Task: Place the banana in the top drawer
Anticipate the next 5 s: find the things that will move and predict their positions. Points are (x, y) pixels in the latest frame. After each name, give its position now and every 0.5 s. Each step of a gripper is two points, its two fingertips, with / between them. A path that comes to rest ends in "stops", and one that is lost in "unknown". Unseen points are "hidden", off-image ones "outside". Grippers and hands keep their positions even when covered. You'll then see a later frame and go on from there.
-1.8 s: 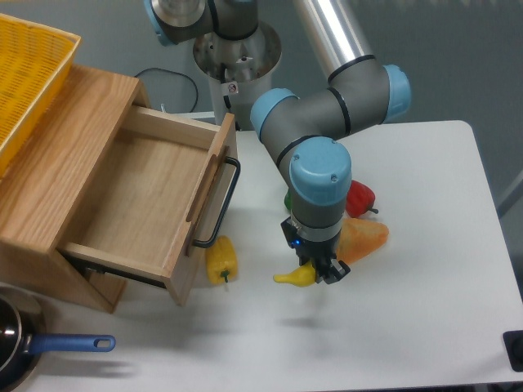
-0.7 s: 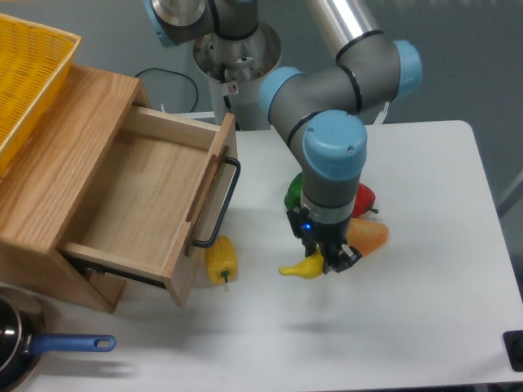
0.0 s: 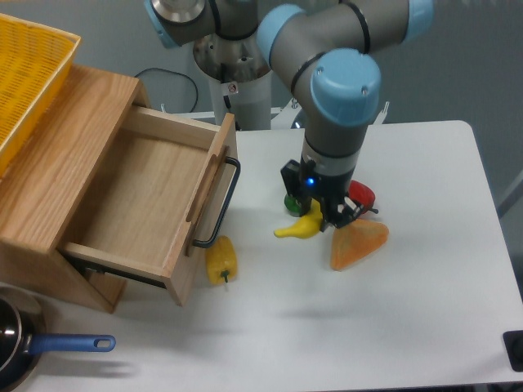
yellow banana: (312, 214) (284, 190) (256, 167) (229, 151) (205, 153) (182, 161) (164, 171) (156, 177) (153, 176) (152, 178) (149, 178)
gripper: (325, 226)/(312, 218) (289, 199)/(274, 191) (267, 177)/(252, 168) (239, 162)/(224, 153) (218, 165)/(204, 154) (192, 172)/(178, 161) (174, 188)/(160, 176) (164, 194)/(150, 182) (159, 194)/(146, 182) (159, 196)/(146, 183) (155, 198)/(142, 185)

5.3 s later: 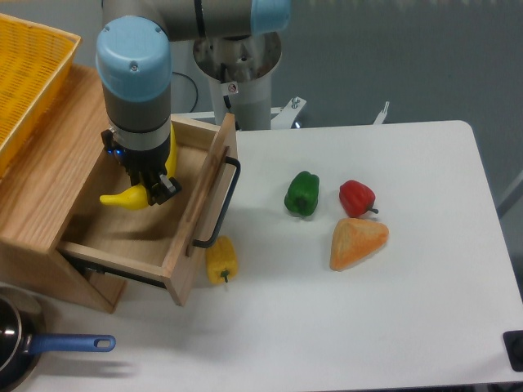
gripper: (153, 200)/(140, 186) (151, 206)/(137, 191) (152, 206)/(137, 191) (147, 206)/(133, 190) (146, 206)/(128, 187) (145, 205)/(127, 185) (162, 198)/(145, 178) (195, 191)/(178, 171) (201, 178)/(184, 158) (238, 176)/(221, 157) (292, 181)/(266, 158)

